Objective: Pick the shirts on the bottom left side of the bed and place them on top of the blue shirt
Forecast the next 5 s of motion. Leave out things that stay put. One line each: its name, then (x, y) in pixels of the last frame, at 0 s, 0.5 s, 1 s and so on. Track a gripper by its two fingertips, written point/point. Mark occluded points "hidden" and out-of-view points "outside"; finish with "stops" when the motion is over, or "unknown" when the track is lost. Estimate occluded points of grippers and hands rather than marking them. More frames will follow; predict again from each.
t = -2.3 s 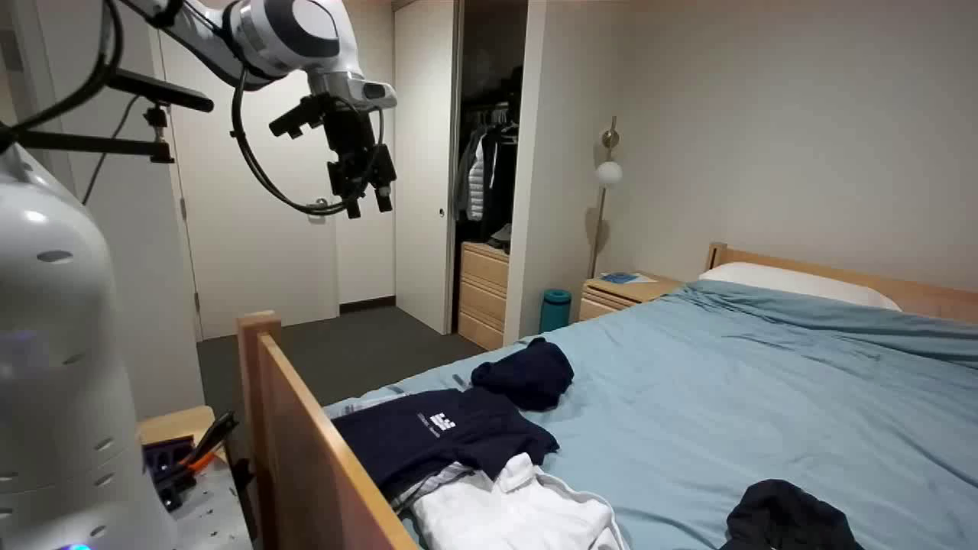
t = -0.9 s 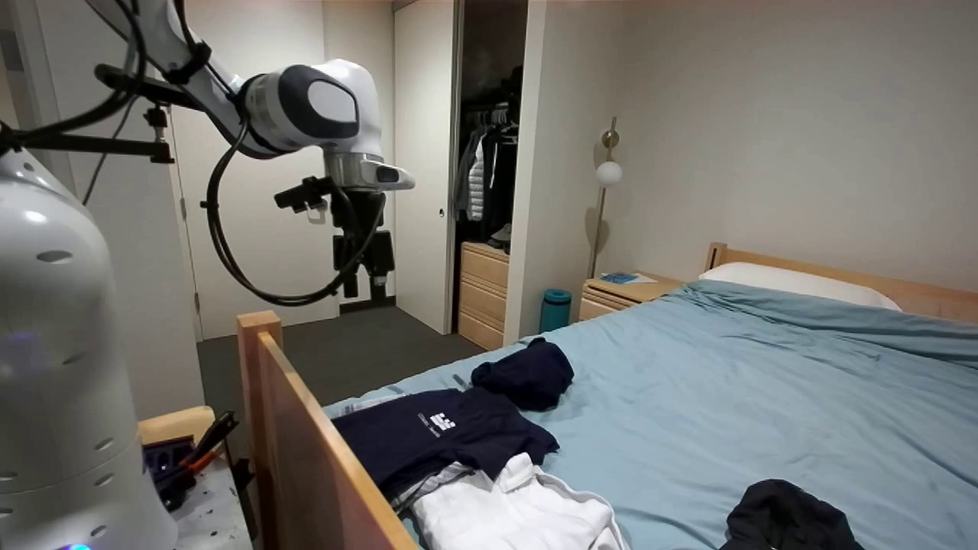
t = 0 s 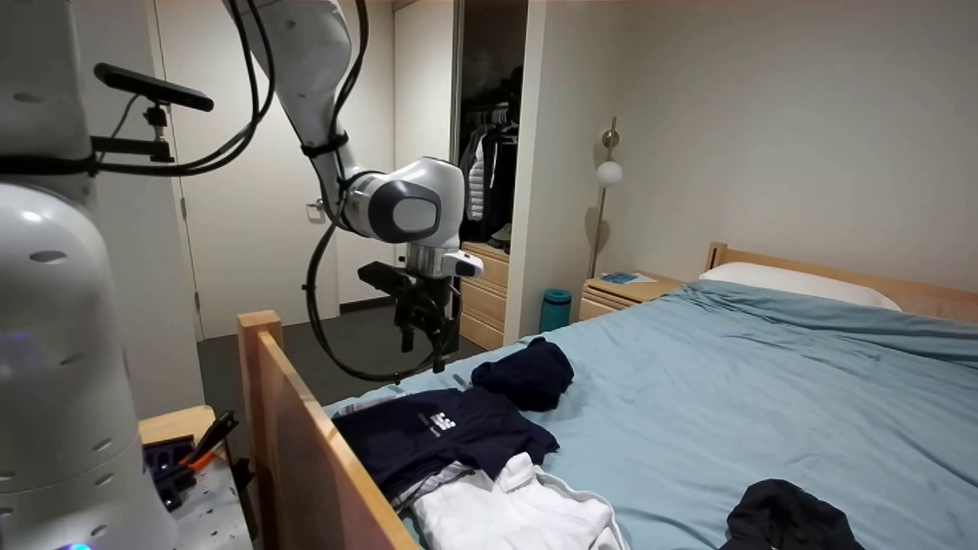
gripper: (437, 371)/(408, 353) (432, 383)/(405, 365) (433, 401)/(407, 386) (438, 398)/(413, 386) (437, 397)/(413, 385) (440, 396)/(419, 386) (437, 398)/(418, 390) (432, 399)/(413, 392) (428, 398)/(411, 393) (426, 399)/(411, 394) (427, 398)/(421, 395)

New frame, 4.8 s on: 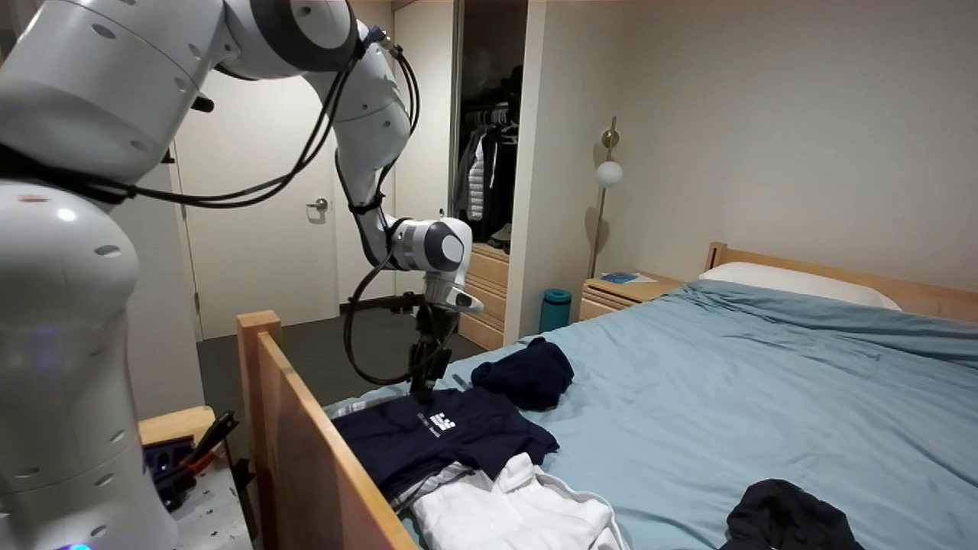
navy shirt with white logo: (437, 437) (437, 437) (437, 437) (437, 437) (437, 437) (437, 437) (438, 437) (440, 437) (444, 436) (452, 432) (474, 413)
gray plaid shirt: (416, 445) (416, 445) (416, 445) (416, 445) (416, 445) (416, 445) (416, 445) (417, 446) (420, 447) (427, 443) (454, 422)
gripper: (425, 399)/(416, 395) (429, 394)/(429, 394) (433, 395)/(431, 394) (440, 394)/(430, 388) (447, 392)/(431, 379) (439, 401)/(424, 390) (435, 403)/(420, 394) (443, 417)/(428, 408) (452, 433)/(440, 426) (452, 434)/(446, 431) (465, 411)/(462, 409)

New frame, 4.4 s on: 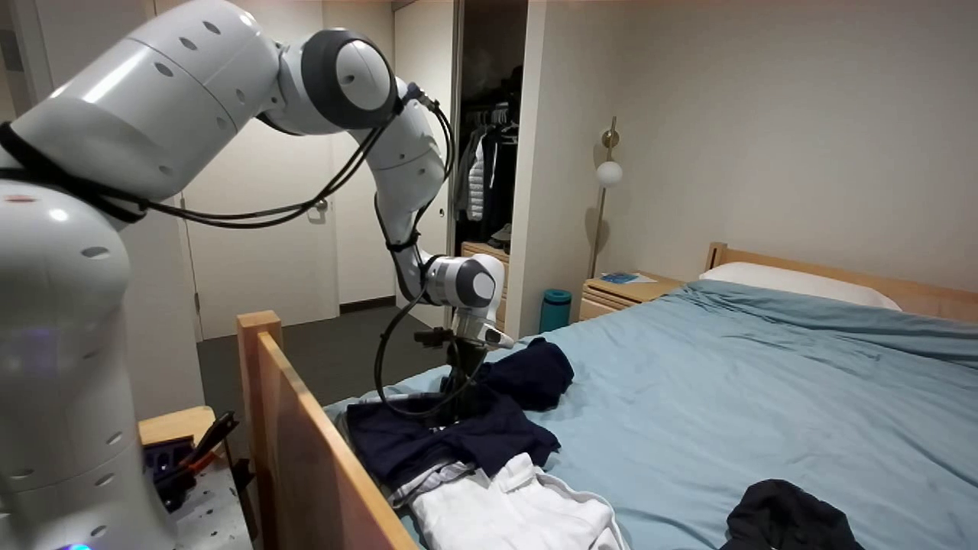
navy shirt with white logo: (448, 435) (469, 417) (491, 398) (523, 384) (547, 373) stops
gray plaid shirt: (422, 448) (448, 426) (475, 405) (510, 390) (535, 380) stops
gripper: (452, 435)/(445, 430) (459, 422)/(456, 419) (499, 355)/(498, 355) (545, 333)/(543, 333) (561, 327)/(557, 328) (540, 351)/(530, 352) (537, 346)/(517, 345) (528, 331)/(504, 331) (526, 274)/(500, 279) (518, 268)/(490, 269) (509, 320)/(483, 314)

